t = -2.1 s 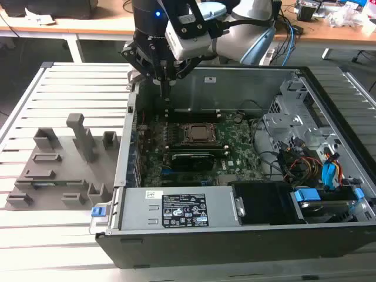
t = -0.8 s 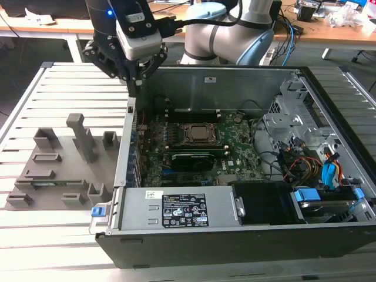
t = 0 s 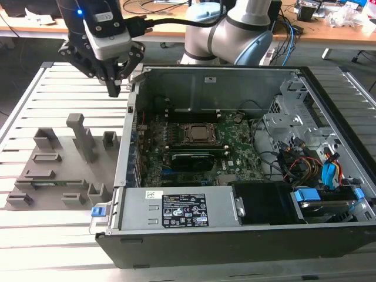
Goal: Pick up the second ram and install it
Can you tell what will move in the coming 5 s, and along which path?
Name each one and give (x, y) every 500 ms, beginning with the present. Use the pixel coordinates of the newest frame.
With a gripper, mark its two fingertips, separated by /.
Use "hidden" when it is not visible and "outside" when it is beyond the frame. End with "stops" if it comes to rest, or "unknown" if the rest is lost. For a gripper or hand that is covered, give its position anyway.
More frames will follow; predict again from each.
black two-finger gripper: (112, 96)/(116, 96) (96, 96)/(100, 96) (80, 96)/(84, 96) (67, 96)/(71, 96) (56, 96)/(60, 96) (43, 98)/(48, 98) (31, 99)/(36, 99) (18, 101)/(23, 101) (13, 105)/(18, 105) (13, 110)/(18, 110) (13, 112)/(18, 112)

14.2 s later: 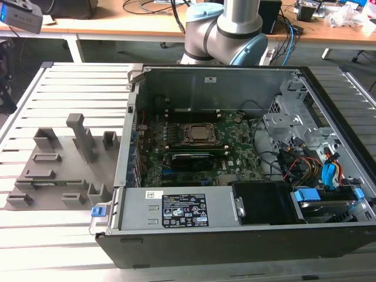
black two-finger gripper: (11, 113)/(13, 110) (10, 113)/(13, 110) (10, 113)/(13, 110) (10, 113)/(13, 110) (11, 114)/(14, 110) (10, 116)/(16, 109) (9, 118)/(18, 108) (10, 121)/(20, 110) (12, 124)/(22, 112) (14, 127)/(24, 115) (16, 130)/(26, 118)

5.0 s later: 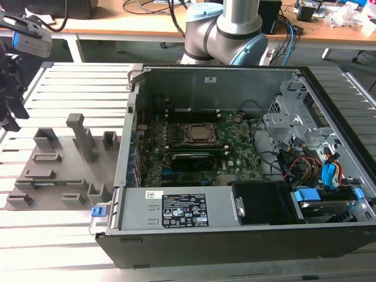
black two-finger gripper: (16, 130)/(26, 118) (18, 133)/(28, 121) (20, 136)/(29, 123) (21, 138)/(31, 126) (23, 141)/(33, 129) (25, 143)/(34, 131) (27, 145)/(36, 133) (28, 147)/(37, 135) (30, 149)/(39, 137) (31, 152)/(40, 140) (33, 157)/(42, 145)

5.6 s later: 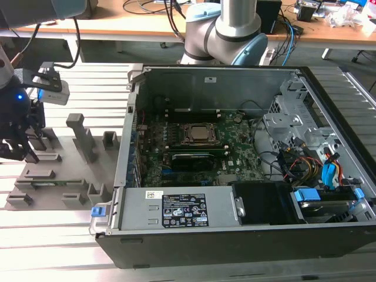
black two-finger gripper: (35, 162)/(43, 150) (37, 166)/(45, 153) (39, 169)/(47, 156) (41, 171)/(48, 159) (42, 174)/(49, 161) (44, 176)/(51, 164) (45, 181)/(52, 169) (47, 185)/(53, 174) (49, 189)/(55, 177) (50, 188)/(56, 178) (52, 187)/(56, 179)

